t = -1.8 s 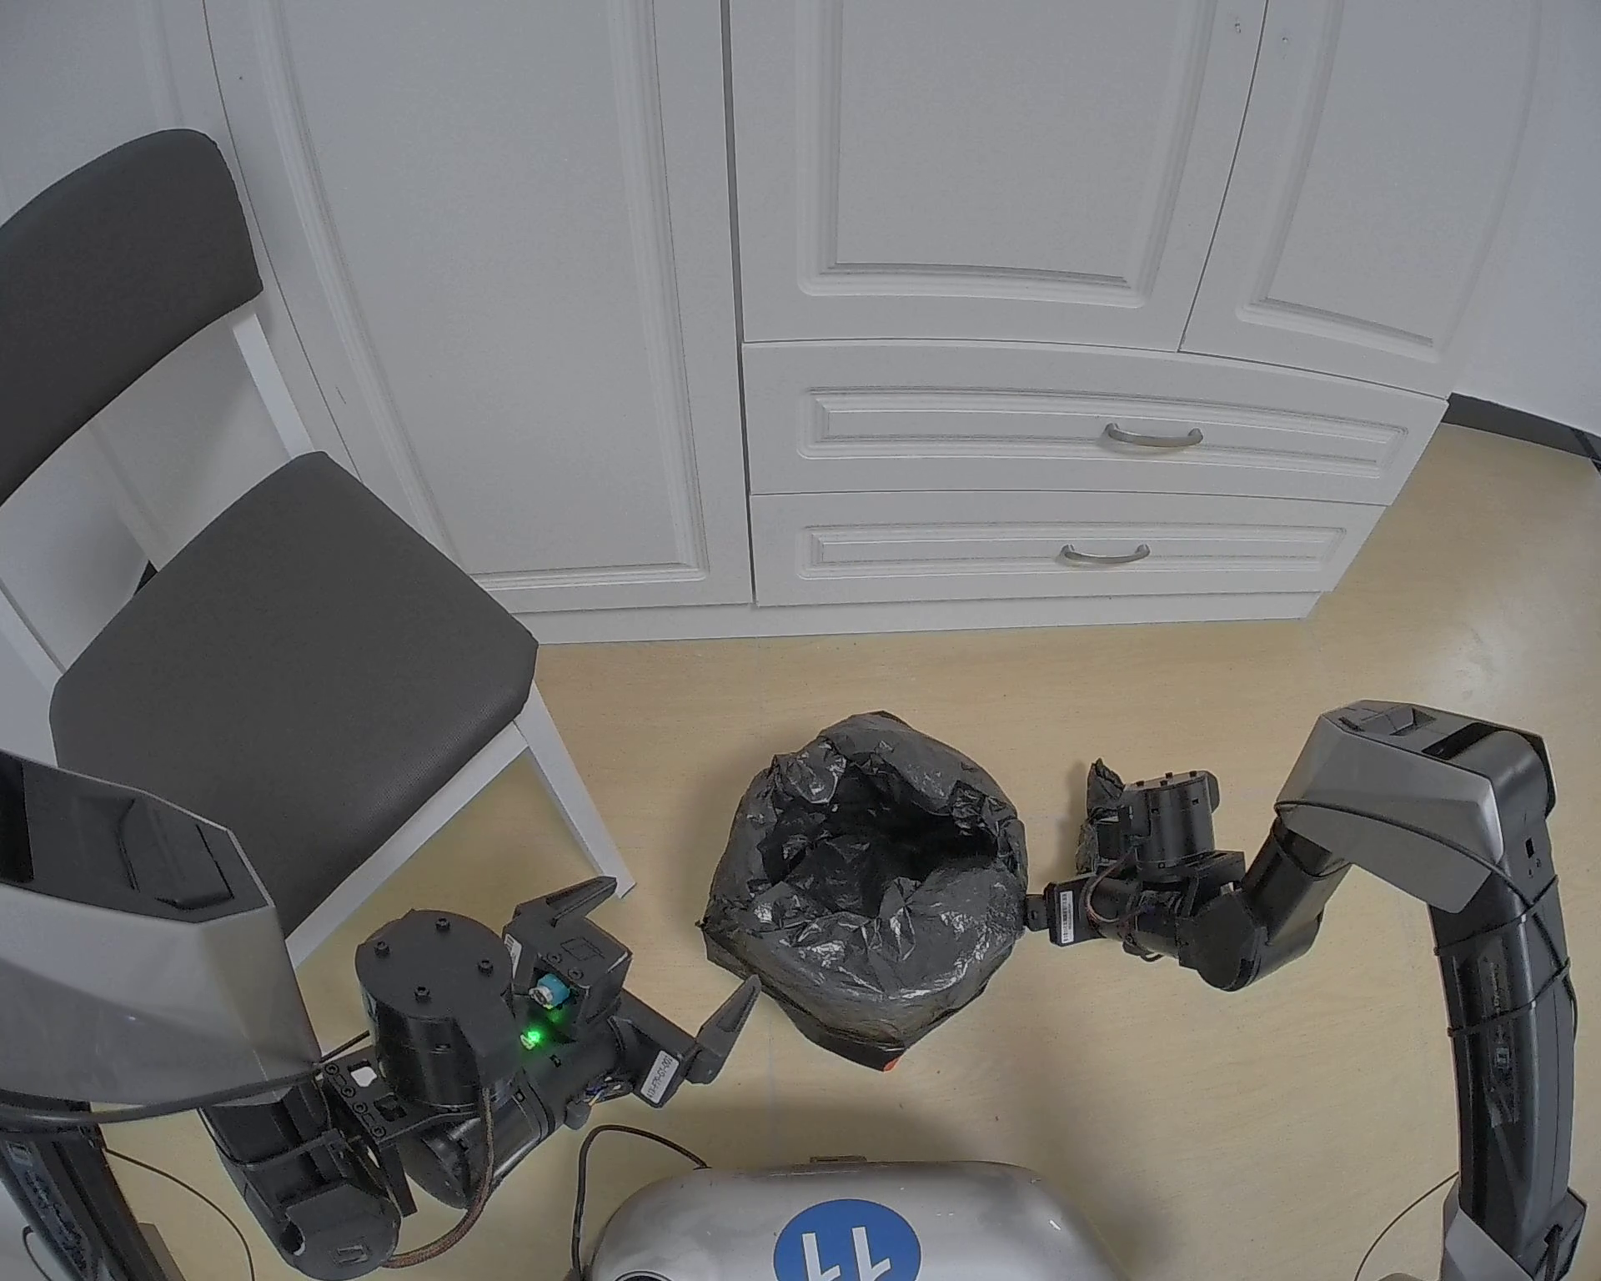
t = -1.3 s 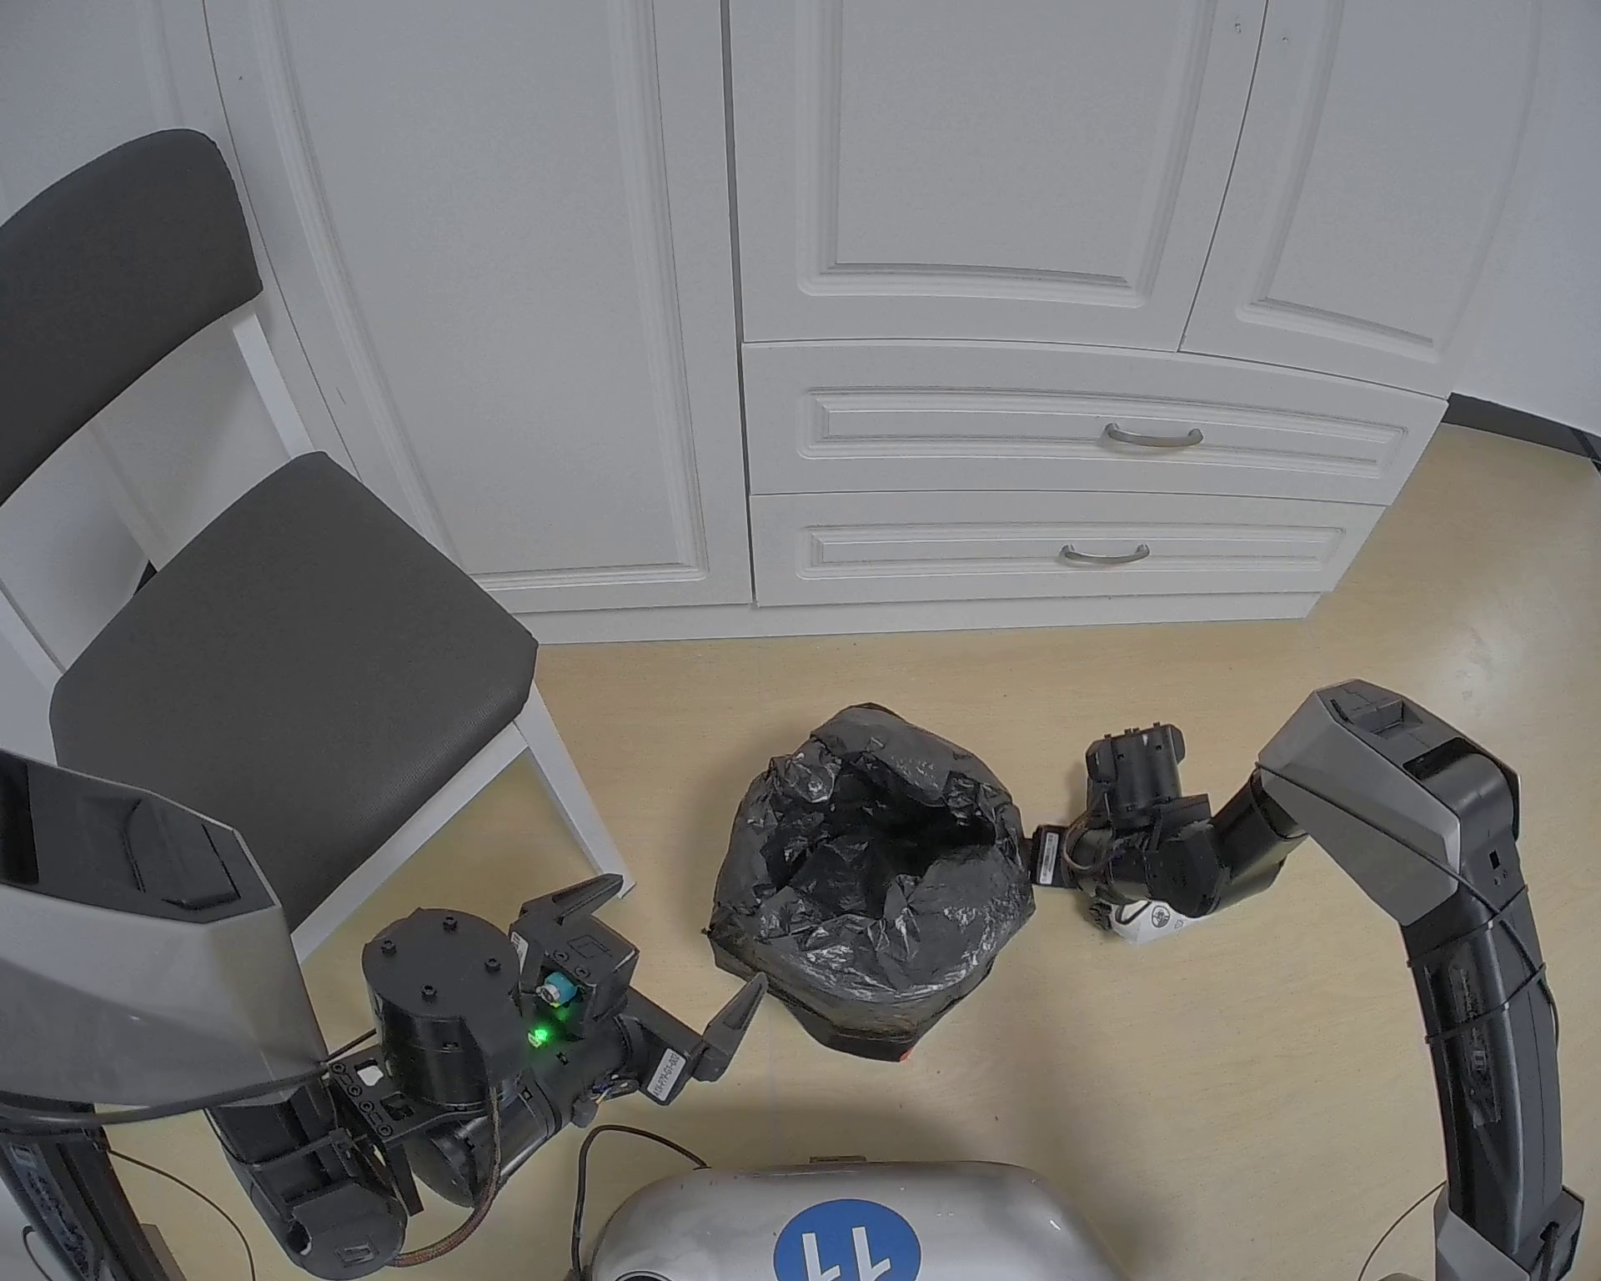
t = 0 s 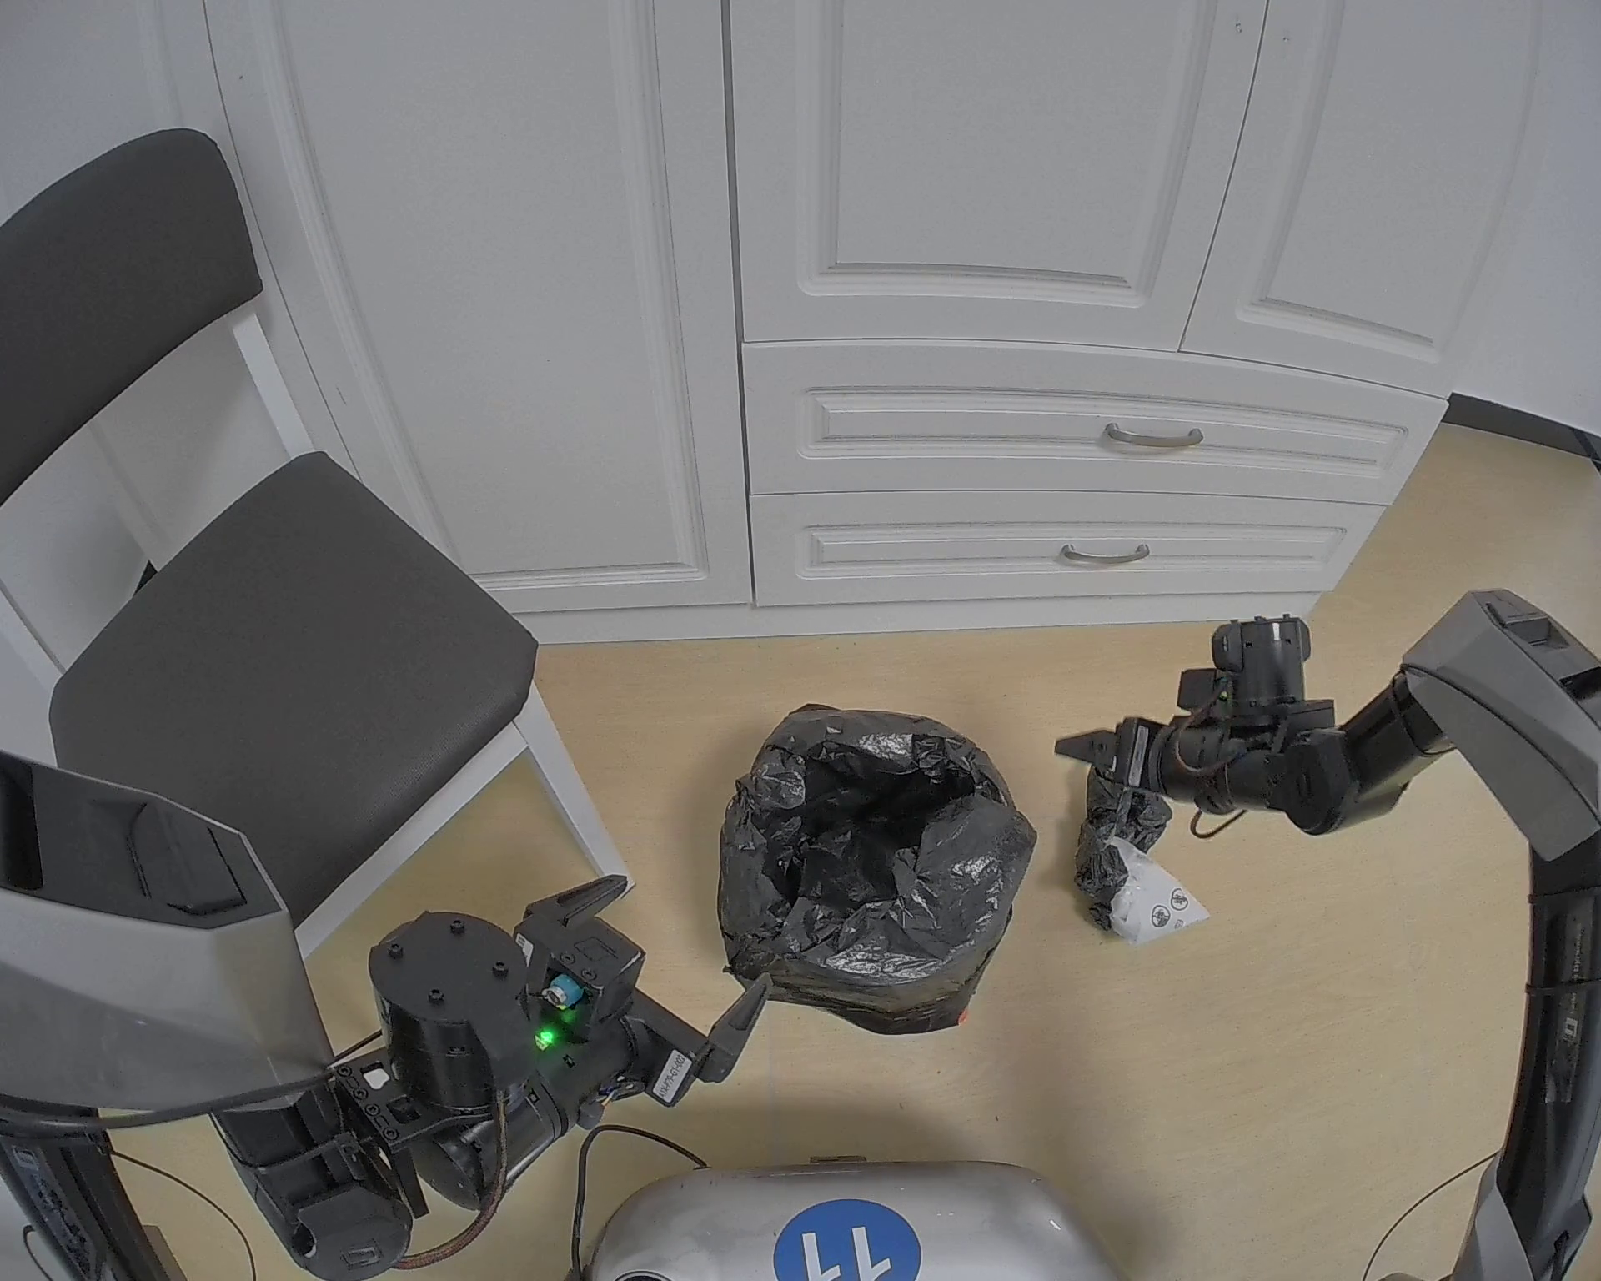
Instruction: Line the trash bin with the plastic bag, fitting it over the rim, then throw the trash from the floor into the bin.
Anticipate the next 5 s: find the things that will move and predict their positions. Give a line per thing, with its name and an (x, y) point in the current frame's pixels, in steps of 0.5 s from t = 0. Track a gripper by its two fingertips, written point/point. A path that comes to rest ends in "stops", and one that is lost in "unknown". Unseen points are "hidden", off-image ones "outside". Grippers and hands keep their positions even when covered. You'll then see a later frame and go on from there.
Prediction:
black plastic bin liner: (873, 866) (873, 866) (873, 866) (873, 866) (875, 864) (874, 863) (867, 861) (843, 854) stops
round trash bin: (870, 871) (870, 871) (870, 871) (870, 871) (873, 869) (872, 868) (864, 866) (840, 858) stops
robot's right gripper: (1060, 749)/(1139, 769) (1060, 905)/(1128, 845) (1064, 936)/(1115, 858) (1000, 924)/(1037, 839) (993, 903)/(1010, 865) (1014, 859)/(1016, 855) (998, 905)/(1035, 827) (956, 904)/(987, 823) (972, 863)/(974, 859) (985, 831)/(987, 828) (982, 887)/(984, 885)

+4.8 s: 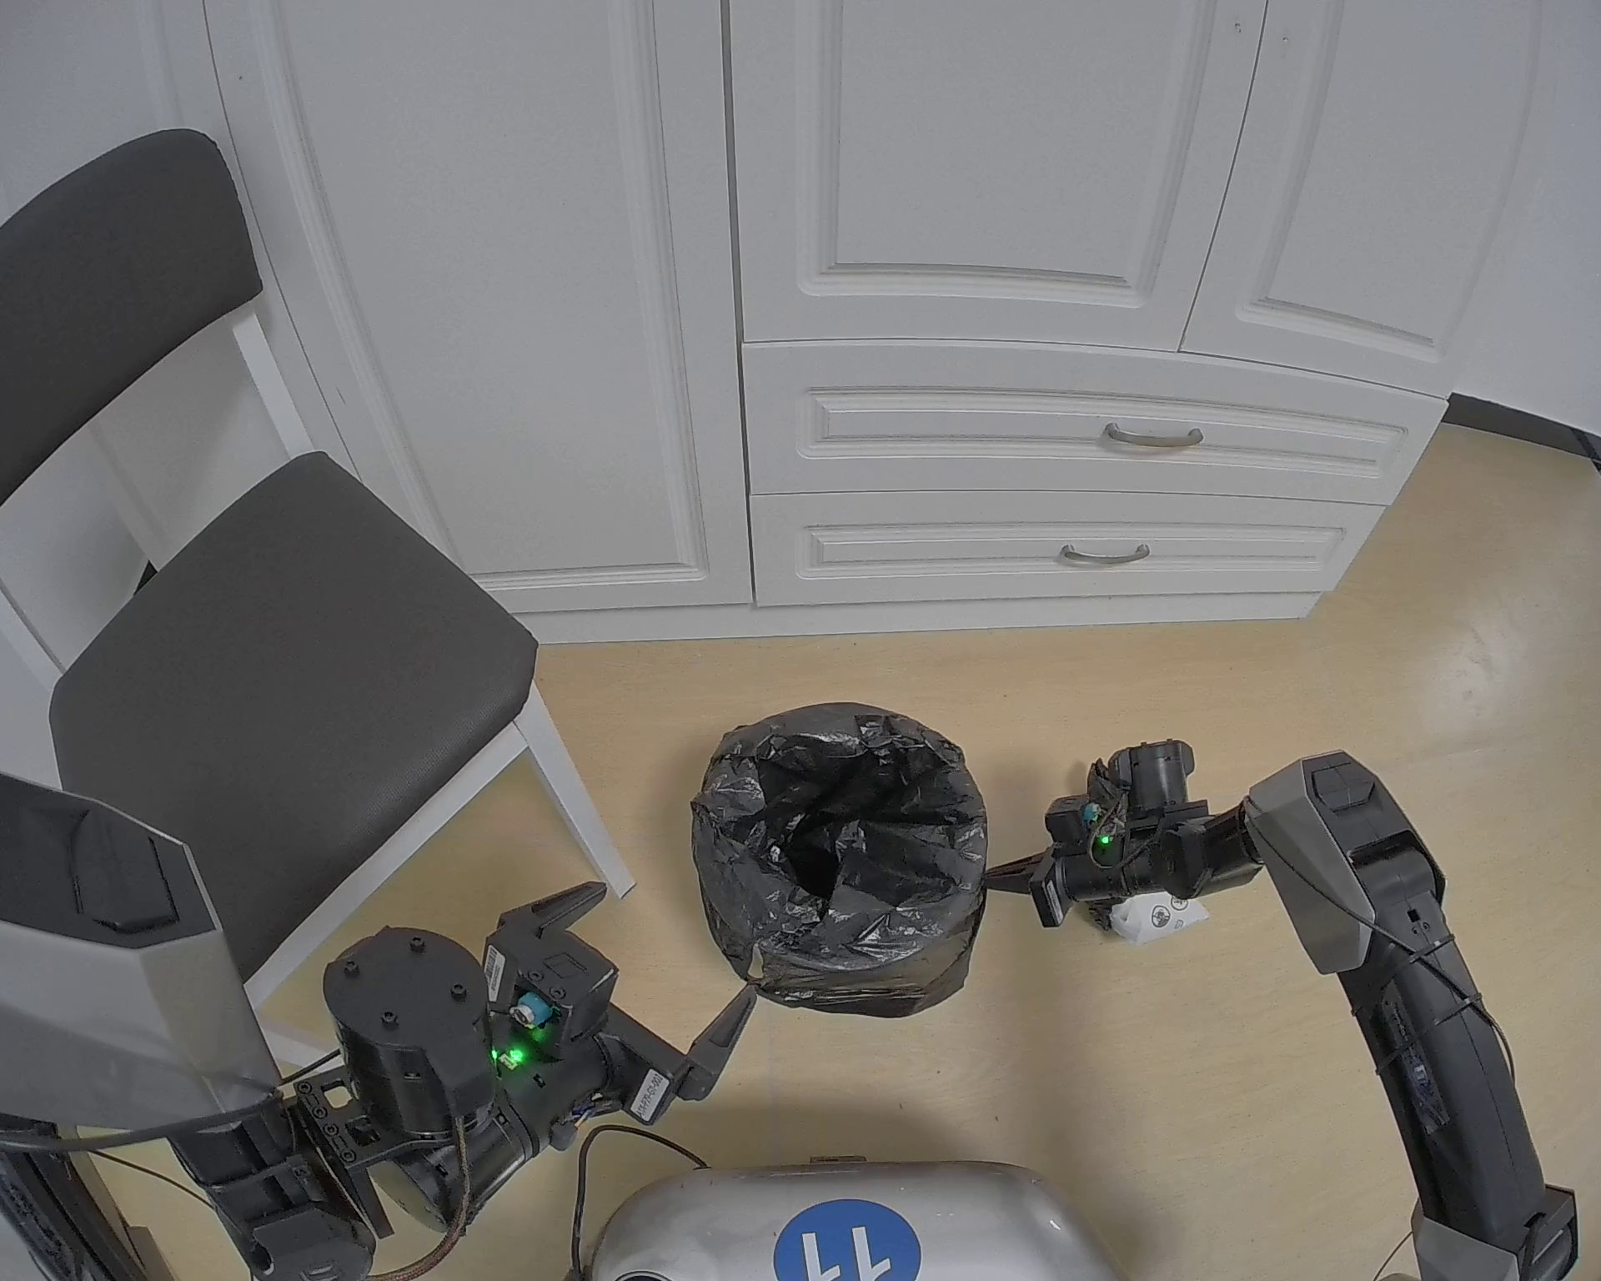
robot's left gripper: (602, 900)/(743, 1000) (597, 899)/(738, 998) (578, 879)/(724, 964) (536, 823)/(694, 896) (274, 632)/(458, 683) (65, 581)/(232, 603) outside/(152, 572) outside/(108, 548) outside/(104, 549) outside/(111, 558) outside/(110, 561)
robot's right gripper: (984, 879)/(986, 876) (974, 896)/(1000, 853) (1051, 923)/(1085, 881) (1092, 828)/(1168, 804) (1194, 693)/(1317, 648) (1282, 680)/(1421, 615) (1364, 726)/(1483, 671) (1183, 759)/(1283, 739) (1121, 827)/(1202, 817) (1082, 895)/(1150, 883) (1118, 870)/(1124, 869)

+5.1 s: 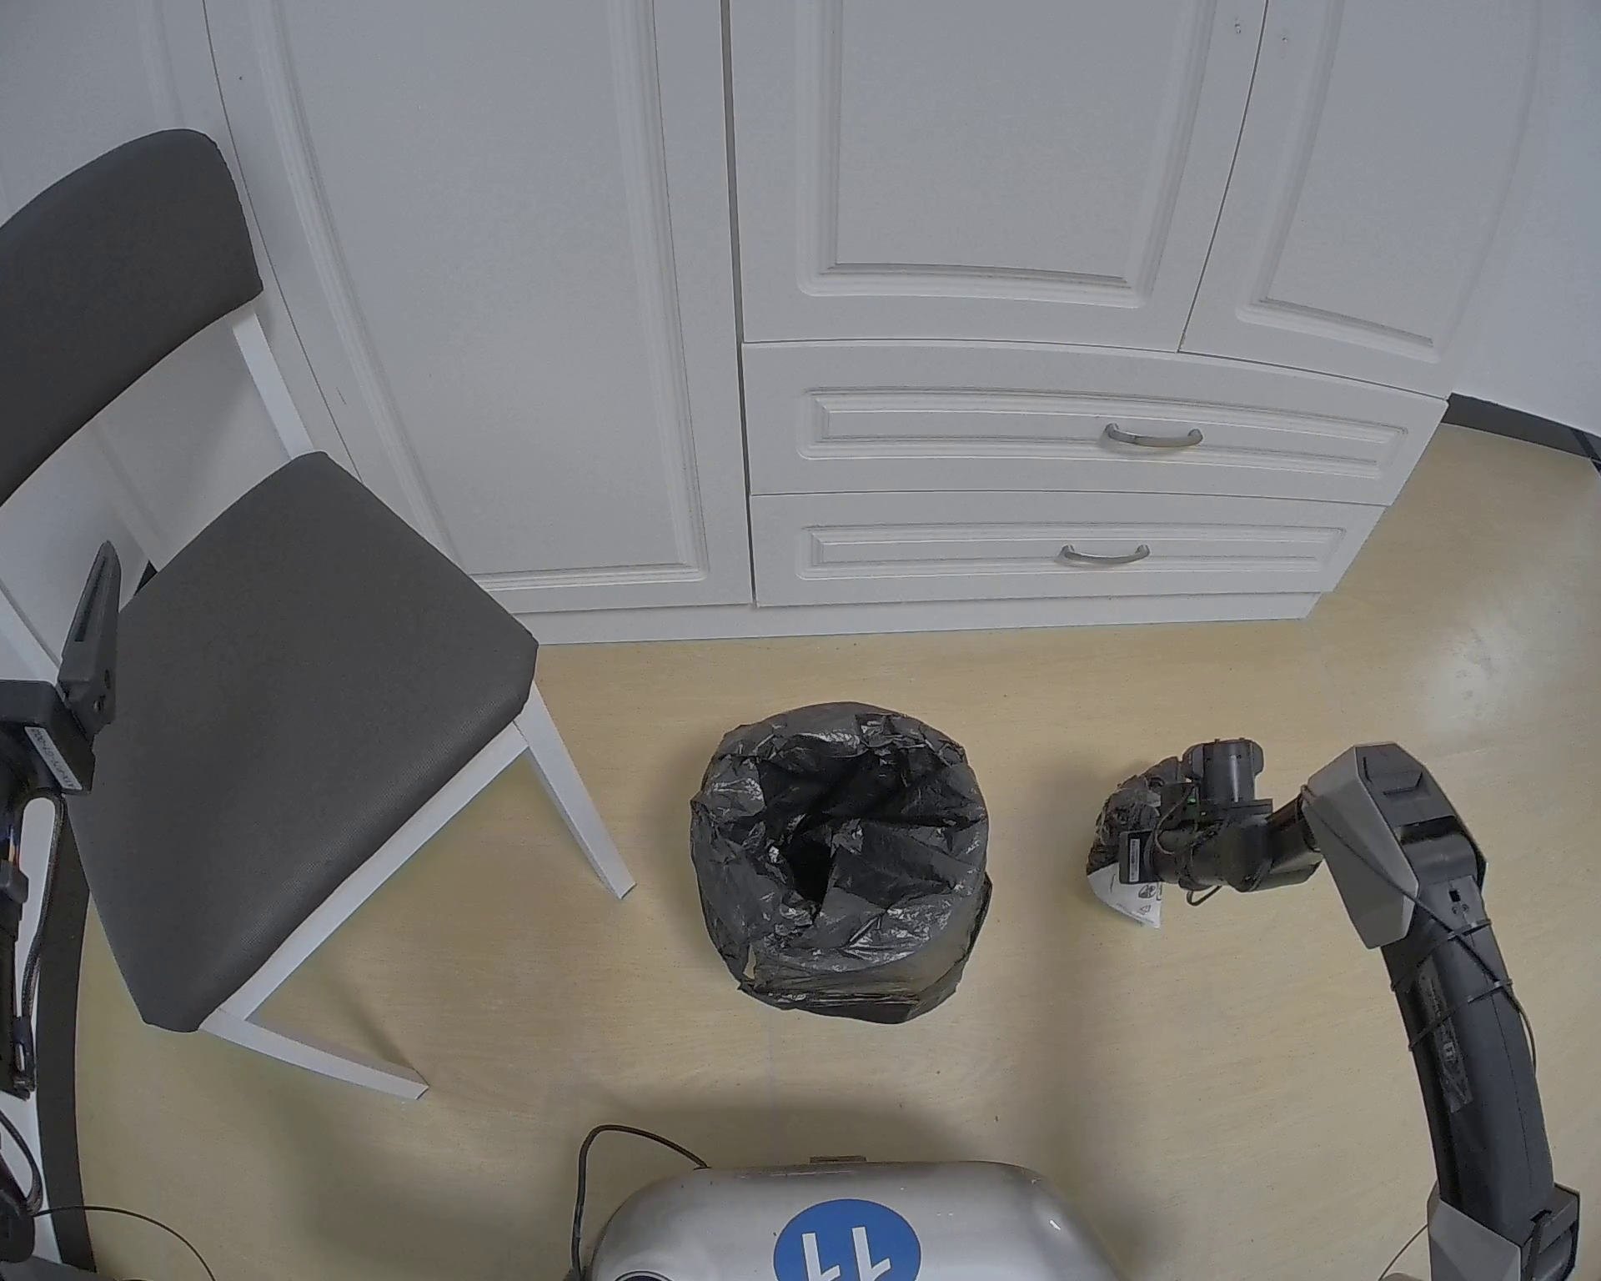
crumpled black and white trash: (1138, 841) (1134, 643) (1058, 650) (964, 708) (869, 766) (848, 779) (844, 780) (836, 787) (829, 806) (828, 819) (828, 823)
robot's left gripper: outside/(110, 562) outside/(114, 560) outside/(110, 556) outside/(104, 548) outside/(106, 550) outside/(107, 550) outside/(108, 553) outside/(109, 555) outside/(127, 575) outside/(137, 591) outside/(50, 524)
robot's right gripper: (1123, 855)/(1129, 854) (1129, 679)/(1137, 678) (927, 664)/(939, 658) (821, 777)/(831, 773) (822, 825)/(831, 821) (826, 814)/(835, 811) (807, 819)/(850, 804) (778, 816)/(883, 780) (830, 781)/(944, 734) (1026, 650)/(1153, 607) (1393, 516)/(1497, 516)

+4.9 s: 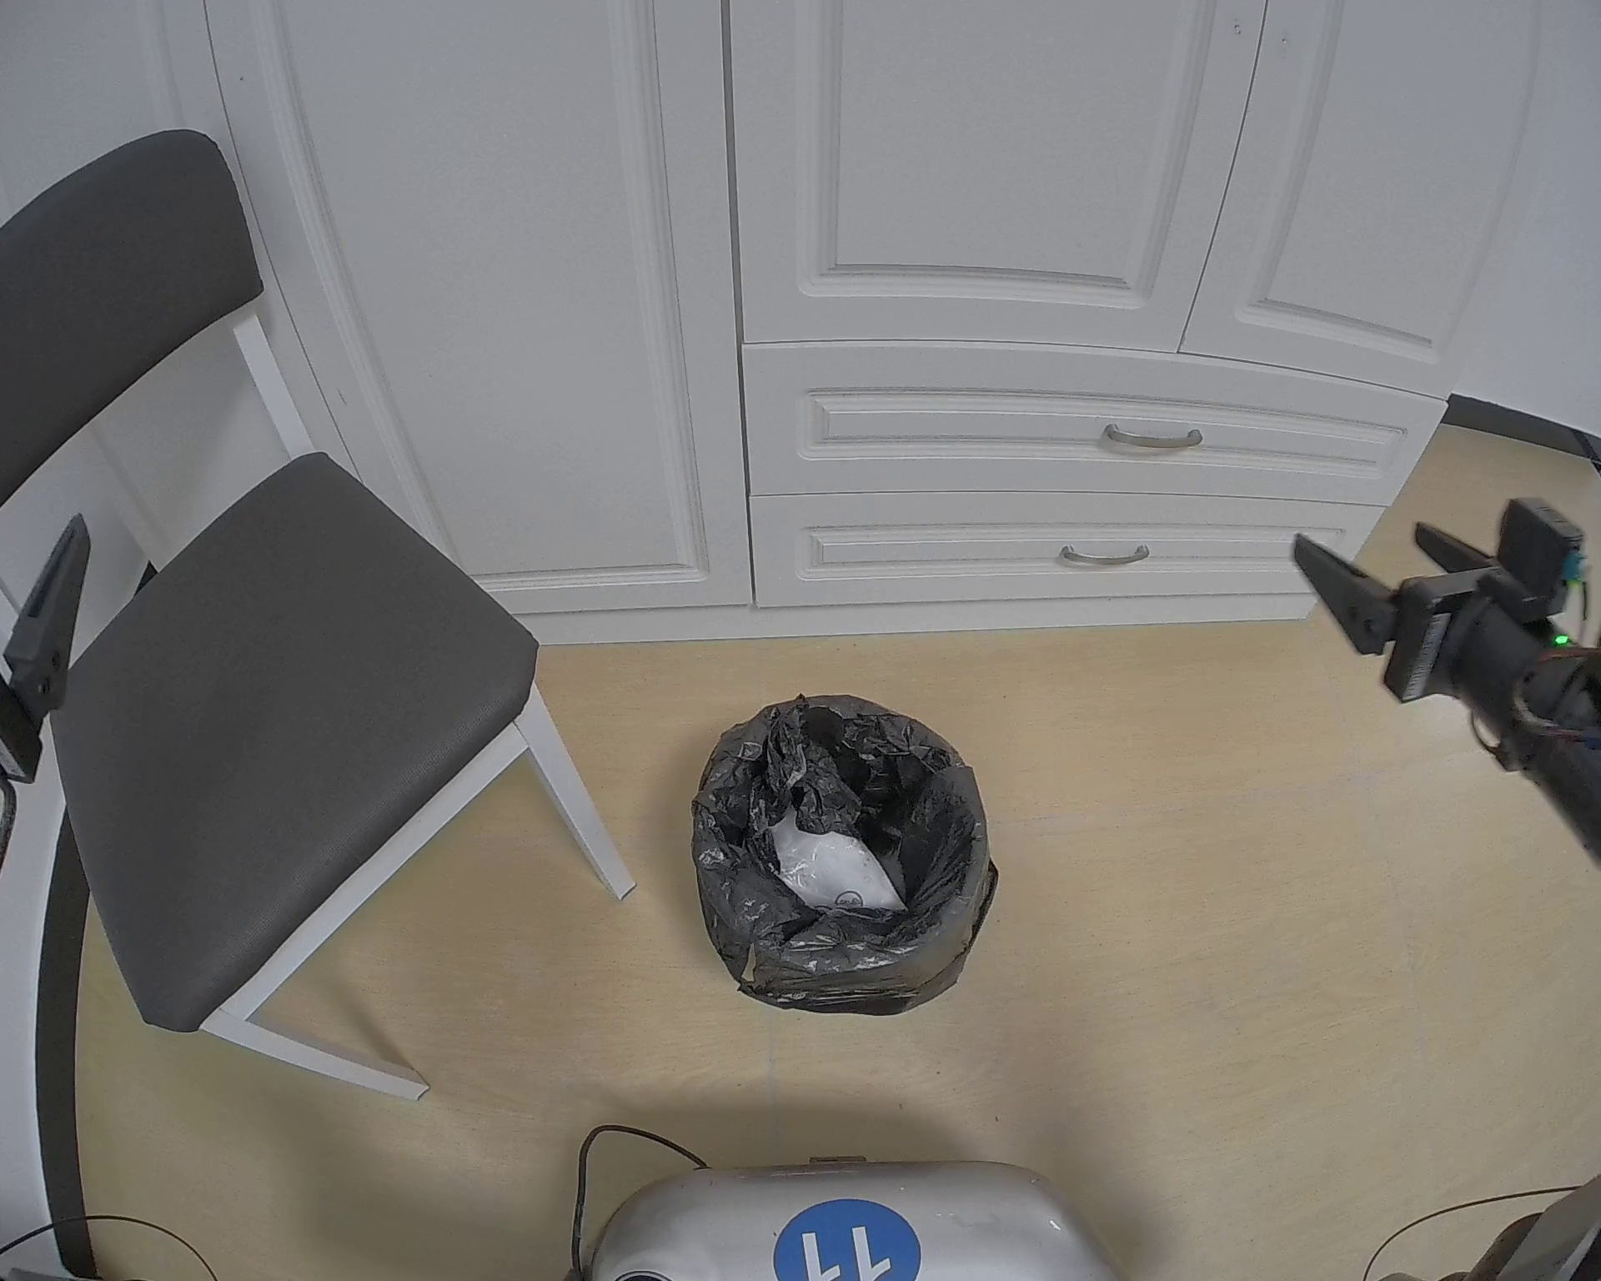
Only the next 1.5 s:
robot's left gripper: outside/(82, 536) outside outside (6, 1049)/(107, 1076)
robot's right gripper: (1304, 543)/(1418, 531) outside outside (1551, 1028)/outside

